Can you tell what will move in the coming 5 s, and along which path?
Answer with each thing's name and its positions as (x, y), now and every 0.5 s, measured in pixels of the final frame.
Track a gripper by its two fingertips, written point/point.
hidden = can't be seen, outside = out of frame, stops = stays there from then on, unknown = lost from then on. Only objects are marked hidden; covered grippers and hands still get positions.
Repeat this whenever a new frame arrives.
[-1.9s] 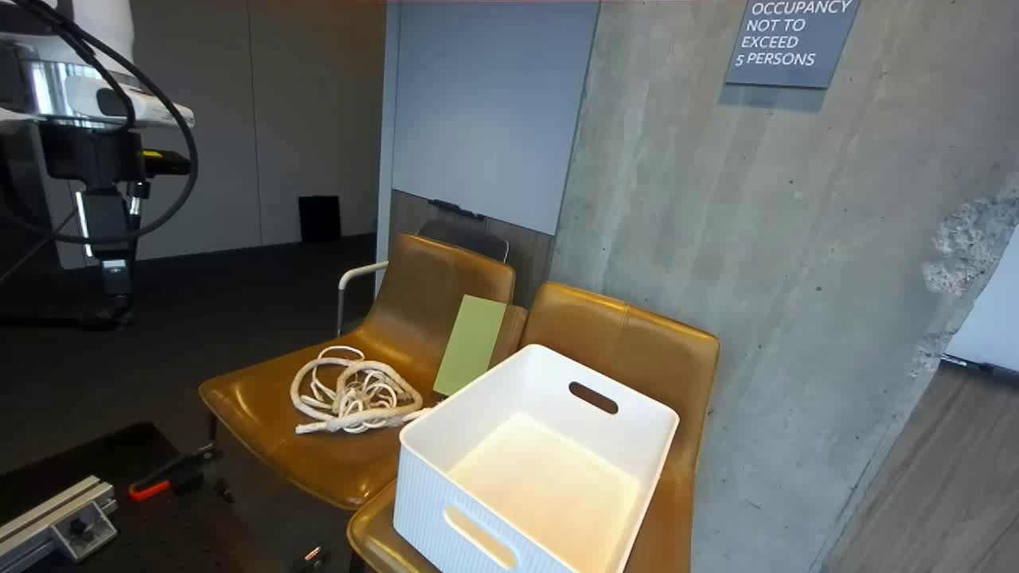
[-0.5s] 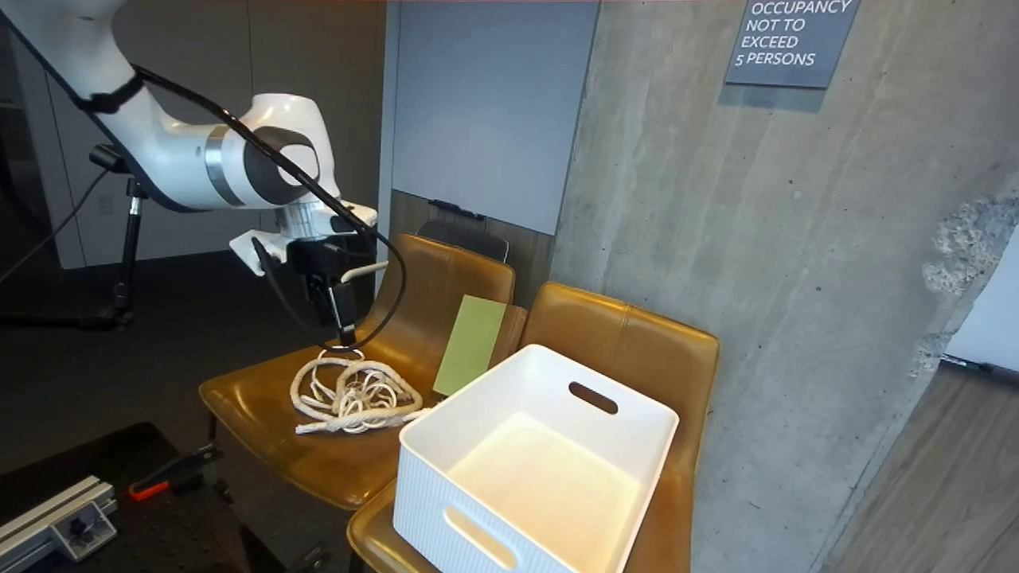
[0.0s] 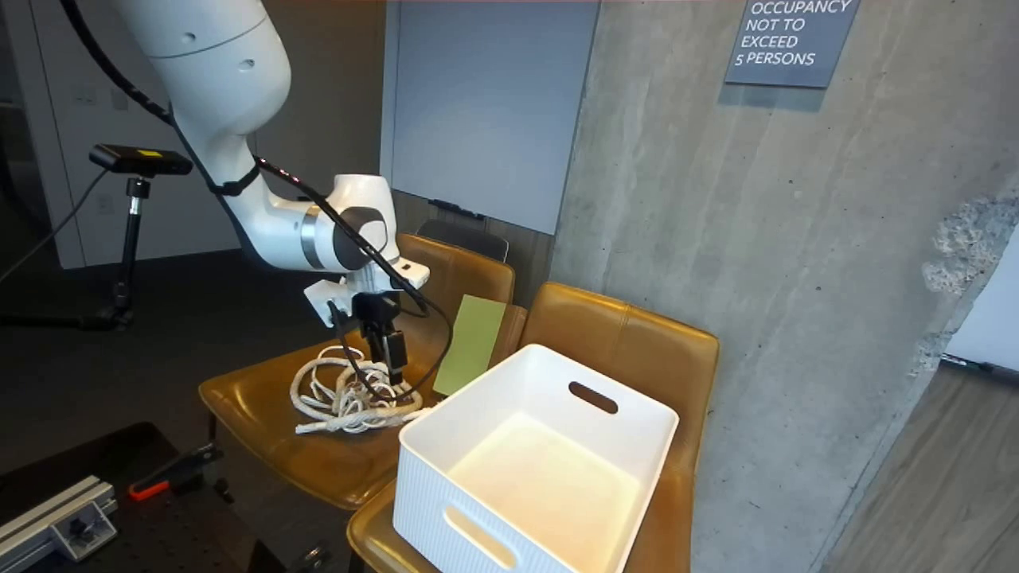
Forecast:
thick white rope with taped ends: (366, 401) (366, 401) (366, 401) (364, 403) (364, 384) (366, 346) (367, 273) (387, 194) (446, 135) (519, 88) (570, 88)
thick white rope with frayed ends: (346, 396) (346, 396) (346, 396) (345, 397) (348, 382) (357, 352) (365, 293) (388, 230) (446, 189) (501, 155) (543, 159)
thin white rope: (361, 393) (361, 393) (361, 393) (361, 395) (363, 384) (368, 361) (376, 314) (399, 259) (451, 215) (513, 179) (564, 181)
gripper: (396, 381)/(378, 361) (400, 407)/(385, 387) (413, 424)/(399, 403) (403, 431)/(397, 420) (386, 416)/(385, 413) (388, 353)/(386, 351) (397, 246)/(394, 245) (394, 125)/(391, 126) (450, 62)/(446, 64) outside outside

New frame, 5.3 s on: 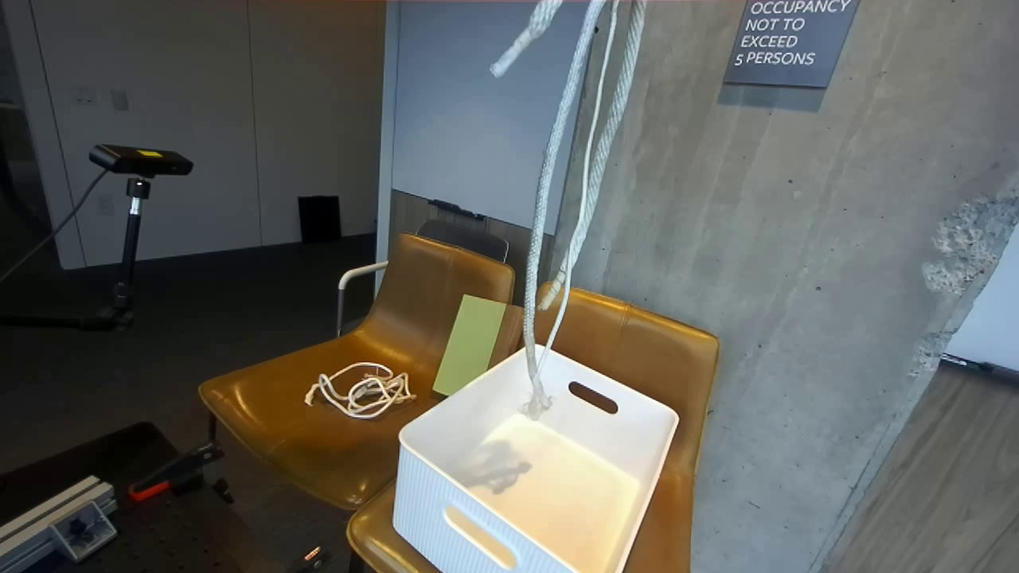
thick white rope with taped ends: (580, 103) (566, 205) (537, 319) (526, 386) (537, 434) (557, 493) stops
thick white rope with frayed ends: (560, 175) (554, 251) (519, 346) (509, 404) (514, 449) (533, 509) stops
thin white rope: (583, 194) (565, 281) (526, 370) (508, 423) (517, 451) (529, 481) stops
gripper: outside (613, 113)/(607, 116) (593, 247)/(587, 246) (563, 317)/(558, 315) (572, 317)/(554, 310) (512, 278)/(478, 268) (387, 288)/(359, 276) (333, 324)/(307, 311) (359, 359)/(333, 347) (377, 379)/(351, 366) (382, 395)/(358, 383)

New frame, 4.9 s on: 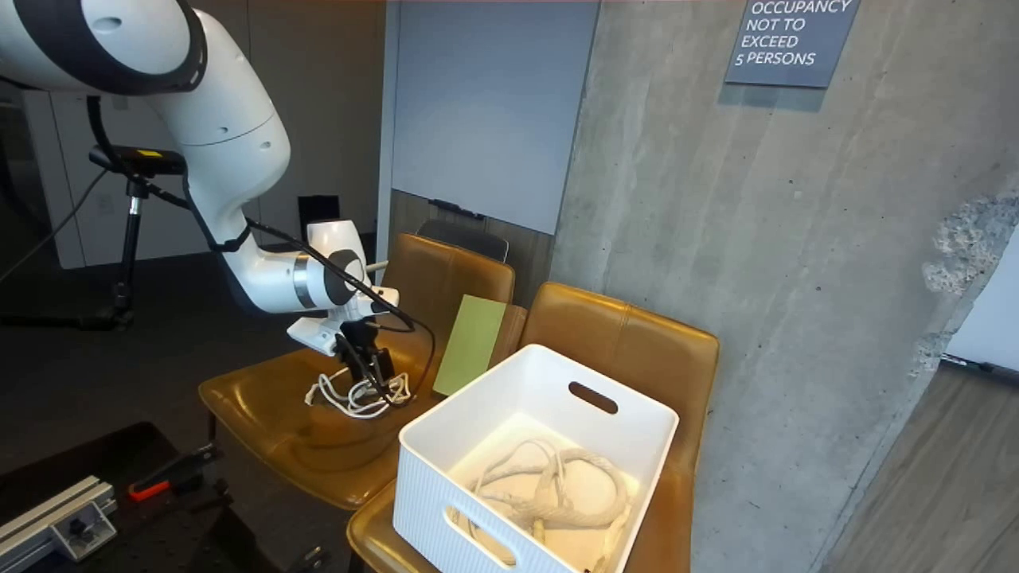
long thin white rope: (365, 395) (361, 395) (355, 395) (363, 352) (415, 278) (483, 227) (534, 280) (571, 341) (553, 431) (541, 492) (541, 492)
gripper: (384, 391)/(359, 380) (368, 401)/(356, 395) (348, 395)/(346, 393) (352, 326)/(350, 325) (405, 229)/(402, 229) (489, 151)/(486, 152) (549, 200)/(544, 200) (572, 282)/(568, 281) (574, 306)/(554, 299) (451, 284)/(423, 274) (343, 298)/(315, 287)

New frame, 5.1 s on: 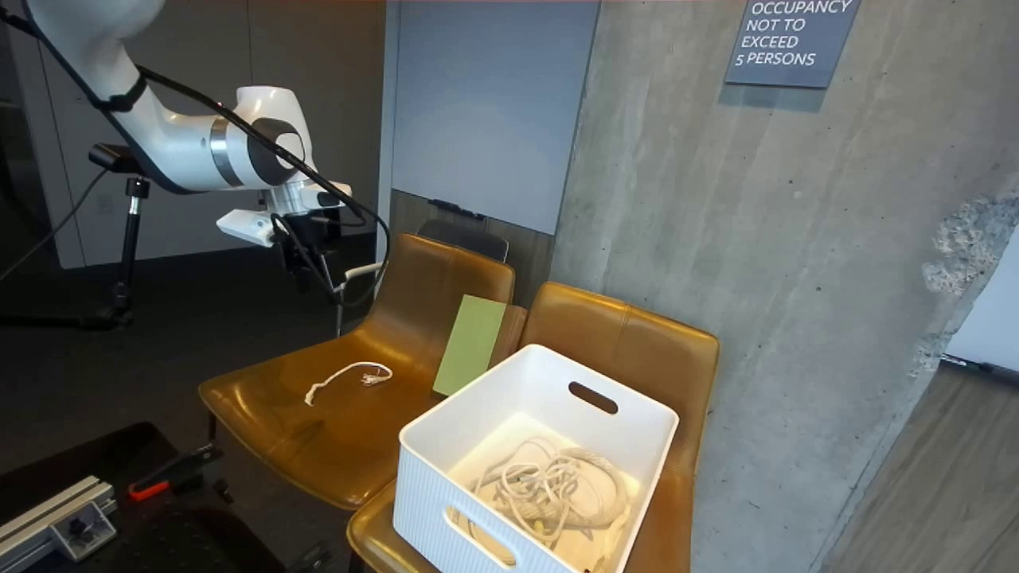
short thin white rope: (350, 377) (350, 377) (350, 377) (351, 377) (352, 377) (353, 364) (379, 336) (450, 301) (527, 306) (532, 440) (537, 472)
gripper: (336, 302)/(308, 291) (325, 342)/(293, 332) (330, 385)/(297, 376) (335, 403)/(309, 395) (327, 399)/(322, 398) (322, 378)/(318, 377) (366, 301)/(363, 300) (456, 244)/(453, 243) (542, 204)/(538, 204) (581, 289)/(572, 286) (558, 372)/(527, 354)

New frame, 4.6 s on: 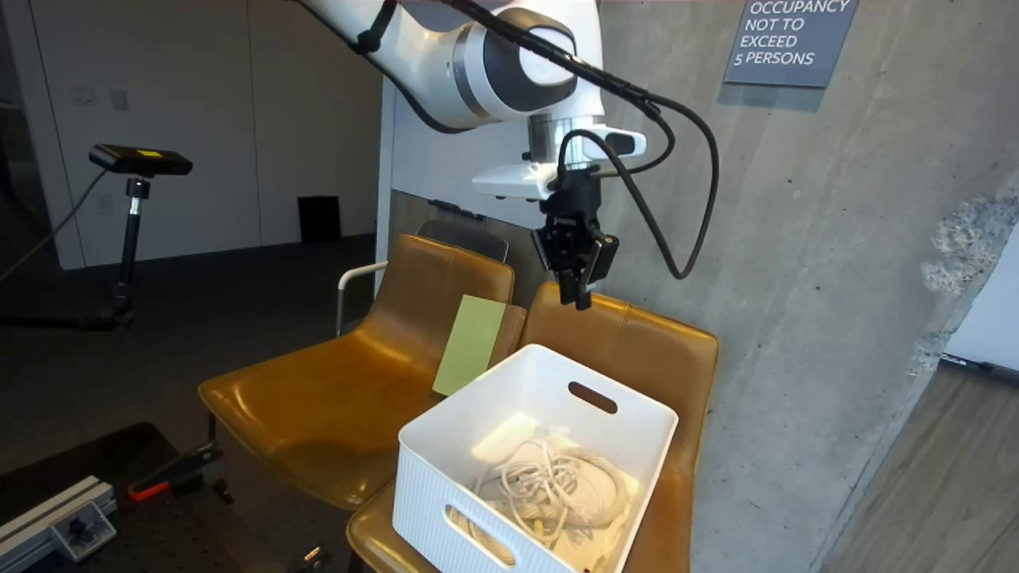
thick white rope with taped ends: (557, 493) (557, 493) (557, 493) (557, 493) (559, 493) (561, 493) (564, 485) (567, 458) (567, 423) (535, 344) (462, 249)
thin white rope: (529, 481) (529, 481) (529, 481) (529, 481) (529, 482) (529, 484) (531, 483) (532, 476) (531, 461) (498, 407) (463, 350)
long thin white rope: (541, 492) (541, 492) (541, 492) (541, 494) (544, 497) (548, 498) (555, 488) (572, 452) (582, 407) (550, 320) (470, 219)
short thin white rope: (533, 466) (538, 473) (538, 473) (538, 475) (540, 479) (542, 483) (547, 477) (555, 447) (558, 408) (522, 325) (441, 225)
gripper: (584, 308)/(570, 303) (556, 384)/(521, 363) (558, 441)/(516, 413) (557, 500)/(514, 469) (549, 525)/(508, 493) (547, 517)/(522, 498) (545, 517)/(540, 513) (557, 498)/(557, 498) (567, 426)/(567, 426) (534, 343)/(534, 343) (471, 245)/(471, 245)

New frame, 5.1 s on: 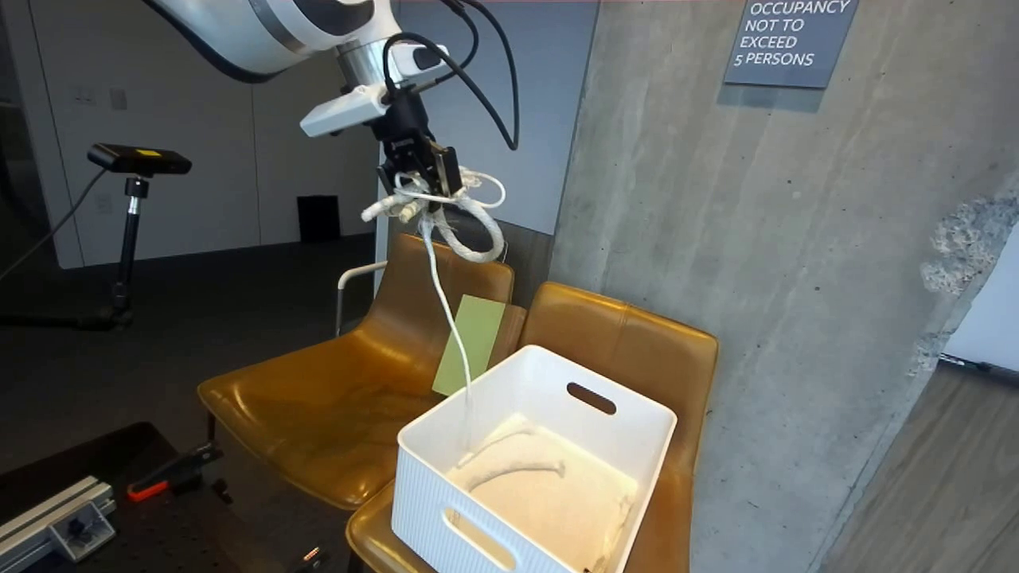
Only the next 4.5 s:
thick white rope with taped ends: (443, 223) (359, 190) (350, 196) (311, 190) (321, 212) (377, 266) (384, 300) (387, 319) (365, 419) (365, 419)
thin white rope: (454, 334) (416, 321) (414, 322) (350, 308) (292, 303) (323, 326) (344, 359) (354, 378) (347, 395) (347, 395)
long thin white rope: (447, 191) (362, 163) (353, 174) (316, 168) (325, 193) (384, 247) (394, 280) (385, 297) (382, 398) (382, 398)
short thin white rope: (419, 197) (335, 166) (331, 175) (292, 171) (301, 194) (359, 249) (368, 282) (374, 298) (374, 395) (374, 395)
gripper: (442, 218)/(442, 218) (356, 180)/(356, 180) (351, 192)/(351, 192) (307, 182)/(307, 182) (318, 201)/(318, 201) (381, 266)/(381, 266) (387, 301)/(387, 301) (387, 295)/(378, 295) (402, 296)/(374, 294) (455, 318)/(419, 313)

